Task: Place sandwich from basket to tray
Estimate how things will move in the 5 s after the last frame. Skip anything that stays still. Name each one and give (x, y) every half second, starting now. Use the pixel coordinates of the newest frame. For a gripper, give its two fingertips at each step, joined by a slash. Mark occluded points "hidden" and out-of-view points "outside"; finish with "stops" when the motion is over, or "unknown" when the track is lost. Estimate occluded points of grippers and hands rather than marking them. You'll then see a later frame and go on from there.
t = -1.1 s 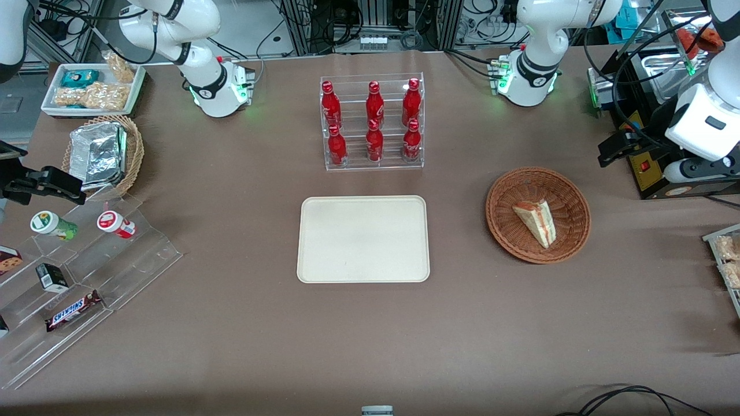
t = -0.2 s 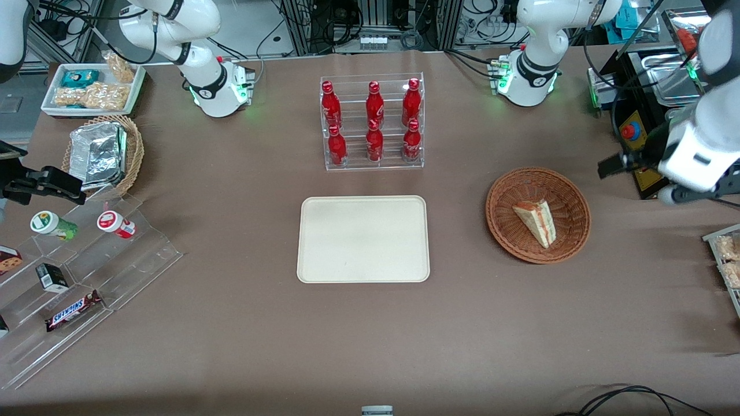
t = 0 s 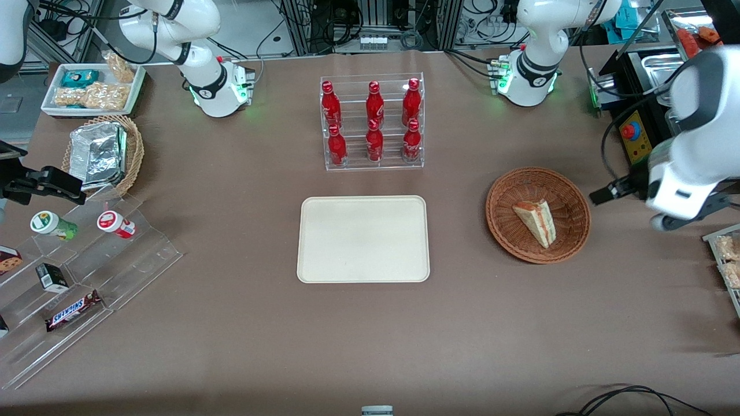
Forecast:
wedge sandwich: (536, 222) (536, 222) (536, 222) (536, 222) (537, 222) (538, 222) (500, 231) (429, 236) (391, 237) (370, 238) (367, 238)
gripper: (594, 198)/(629, 182) (566, 214)/(590, 192) (561, 224)/(578, 198) (536, 227)/(554, 202) (529, 222)/(546, 200) (537, 218)/(543, 211) (498, 223)/(506, 217) (421, 217)/(427, 215) (376, 221)/(381, 219) (367, 227)/(373, 226) (357, 228)/(378, 225)

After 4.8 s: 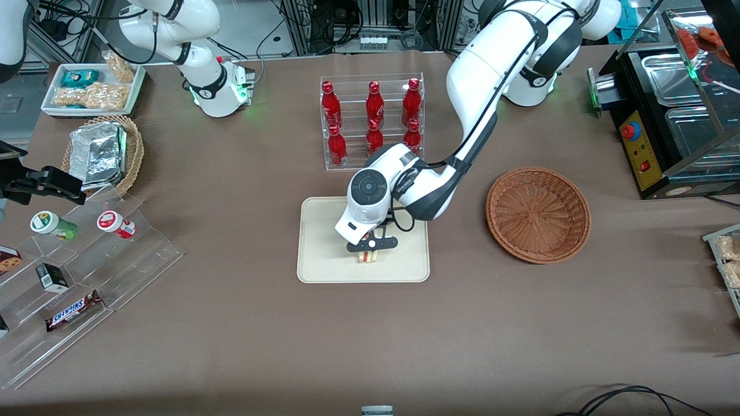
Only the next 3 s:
gripper: (363, 228)/(375, 227) (353, 237)/(385, 232) (455, 245)/(491, 229) (588, 198)/(629, 182) (611, 158)/(658, 145) (588, 157)/(635, 146) (584, 152)/(630, 142)

